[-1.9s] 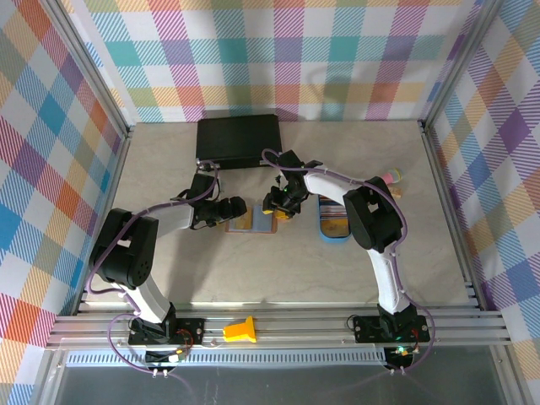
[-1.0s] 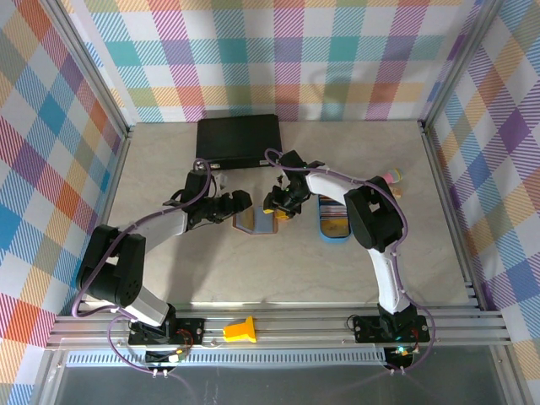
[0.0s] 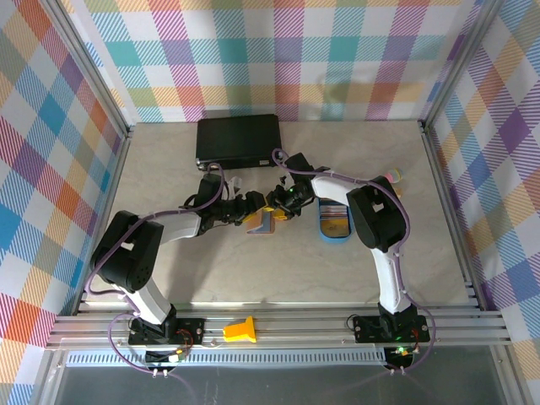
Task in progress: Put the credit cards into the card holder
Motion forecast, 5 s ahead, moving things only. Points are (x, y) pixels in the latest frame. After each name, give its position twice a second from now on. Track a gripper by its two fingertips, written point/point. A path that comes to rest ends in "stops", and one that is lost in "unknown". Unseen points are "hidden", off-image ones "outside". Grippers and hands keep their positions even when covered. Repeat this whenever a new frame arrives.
robot's left gripper: (256, 213)/(267, 204) (259, 215)/(270, 207) (260, 215)/(271, 207) (257, 211)/(271, 205) (250, 211)/(265, 206) (252, 214)/(267, 209) (253, 214)/(265, 210) (252, 215)/(261, 212) (252, 216)/(259, 214) stops
robot's right gripper: (265, 212)/(274, 216) (273, 210)/(282, 215) (288, 205)/(297, 208) (291, 210)/(300, 213) (291, 210)/(300, 213) (290, 211)/(298, 214) (286, 213)/(294, 216) (285, 215)/(290, 217) (284, 214)/(287, 215) (285, 215)/(286, 215) (281, 215)/(281, 215)

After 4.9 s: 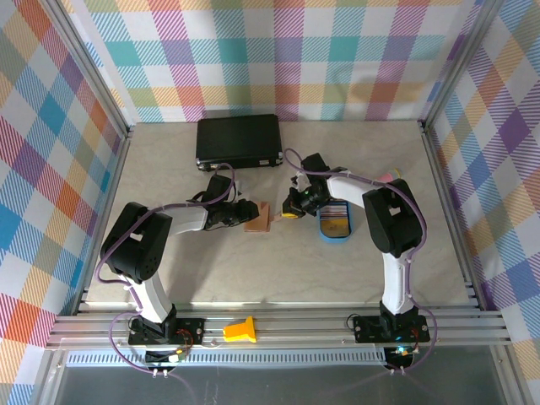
robot's left gripper: (252, 216)/(258, 214) (252, 216)/(257, 215) (253, 216)/(257, 215) (253, 216)/(257, 215) (253, 216)/(257, 215) (253, 216)/(257, 215) (253, 216)/(257, 215) (253, 216)/(257, 215) (253, 216)/(256, 215) (249, 215)/(252, 213) (242, 215)/(247, 213)
robot's right gripper: (283, 216)/(283, 216) (270, 210)/(270, 210) (265, 213)/(265, 213) (264, 214)/(264, 214) (263, 216)/(263, 216) (262, 216)/(262, 216) stops

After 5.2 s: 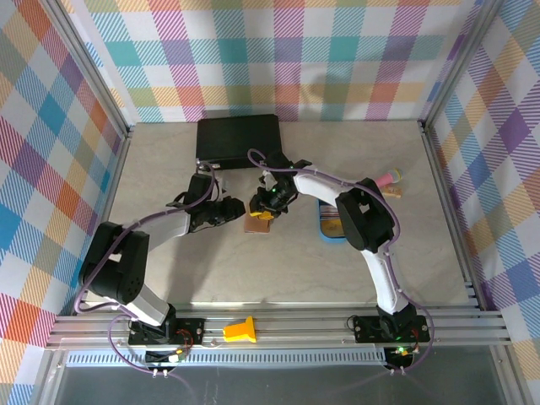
robot's left gripper: (238, 212)/(243, 210) (209, 195)/(230, 190) (163, 199)/(194, 193) (156, 217)/(186, 211) (168, 204)/(197, 202) (169, 196)/(198, 193) stops
robot's right gripper: (254, 215)/(262, 216) (284, 172)/(299, 175) (364, 177)/(388, 184) (366, 196)/(394, 196) (357, 198)/(383, 196) stops

